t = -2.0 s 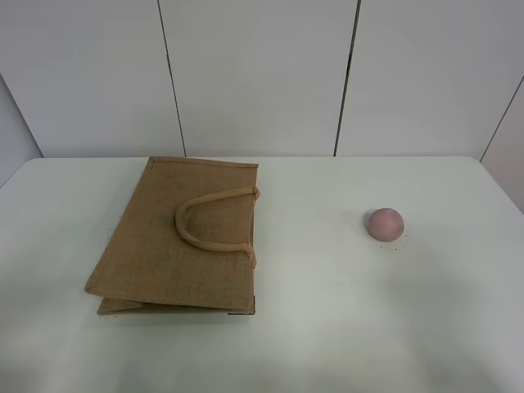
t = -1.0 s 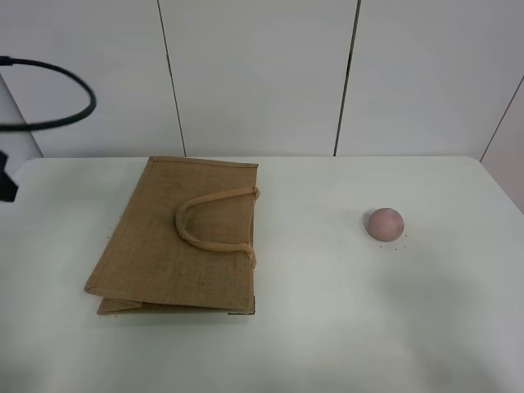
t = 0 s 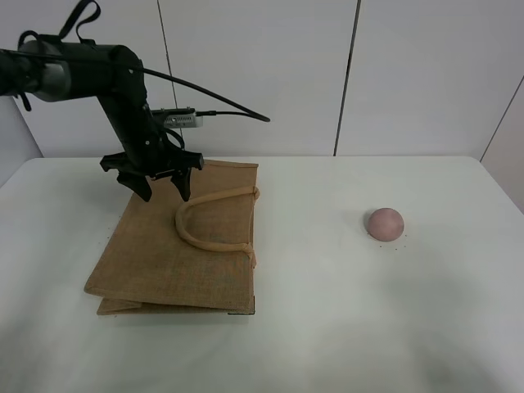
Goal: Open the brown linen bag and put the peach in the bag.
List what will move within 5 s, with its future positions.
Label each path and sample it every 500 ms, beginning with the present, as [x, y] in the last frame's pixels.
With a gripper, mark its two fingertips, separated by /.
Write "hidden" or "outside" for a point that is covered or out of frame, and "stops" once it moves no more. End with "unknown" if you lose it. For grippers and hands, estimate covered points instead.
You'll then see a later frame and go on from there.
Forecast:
brown linen bag: [185, 236] [185, 236] [186, 237] [186, 236] [184, 233] [184, 216] [188, 206] stops
pink peach: [386, 224] [386, 224] [386, 224] [386, 224] [386, 224] [386, 224] [386, 224] [386, 224] [386, 224] [386, 224] [386, 201]
left gripper: [147, 201]/[186, 201] [160, 220]/[196, 220] [166, 233]/[196, 233] [175, 216]/[184, 218] [173, 165]/[182, 167] [147, 75]/[157, 76] [132, 45]/[143, 47] stops
right gripper: outside outside outside outside outside outside outside [432, 214]/[499, 210] [395, 216]/[451, 216] [370, 219]/[416, 222] [375, 202]/[409, 200]

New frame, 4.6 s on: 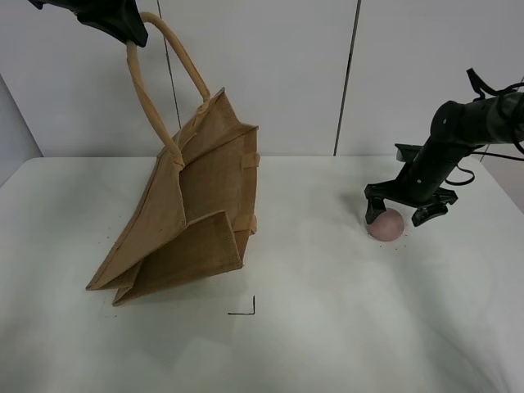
pink peach: [386, 224] [386, 198] [386, 172] [304, 127] [219, 166] [208, 170] [198, 185] [184, 209] stops
right gripper: [368, 223]/[415, 226] [376, 199]/[409, 197] [383, 174]/[402, 168] [299, 129]/[321, 123] [216, 167]/[233, 161] [205, 170]/[222, 165] [197, 171]/[220, 171] [194, 161]/[232, 167] [233, 138]/[277, 137] [299, 134]/[348, 125] [397, 124]/[450, 122]

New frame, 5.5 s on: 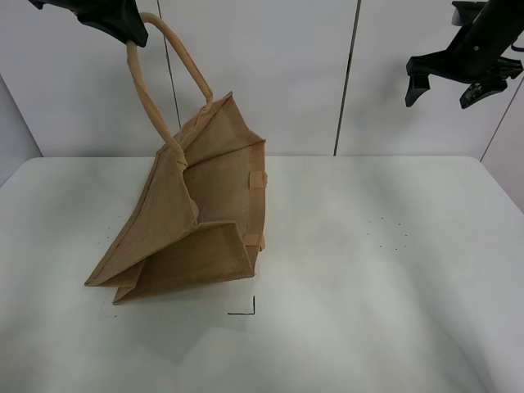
brown linen bag: [192, 210] [192, 210] [192, 210] [192, 210] [192, 210] [192, 210] [195, 217] [199, 227] stops
left gripper: [132, 45]/[143, 47] [132, 45]/[143, 47] [132, 45]/[143, 47] [132, 45]/[143, 47] [132, 45]/[143, 47] [132, 45]/[143, 47] [152, 96]/[163, 98] [181, 177]/[195, 179] [168, 188]/[206, 189] [123, 187]/[164, 188] [89, 182]/[135, 180]
right gripper: [408, 106]/[463, 109] [459, 177]/[519, 177] outside outside outside outside outside outside outside outside outside

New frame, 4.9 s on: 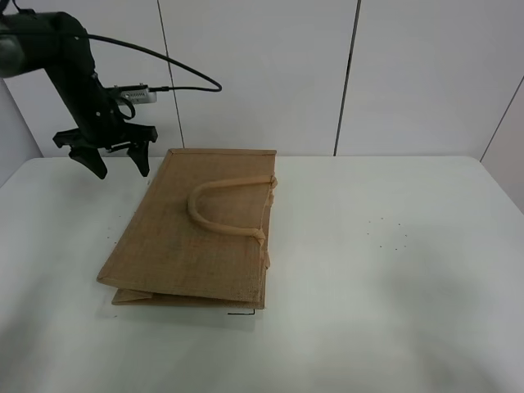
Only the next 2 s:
left gripper: [102, 179]/[146, 177] [21, 198]/[80, 197] outside outside outside

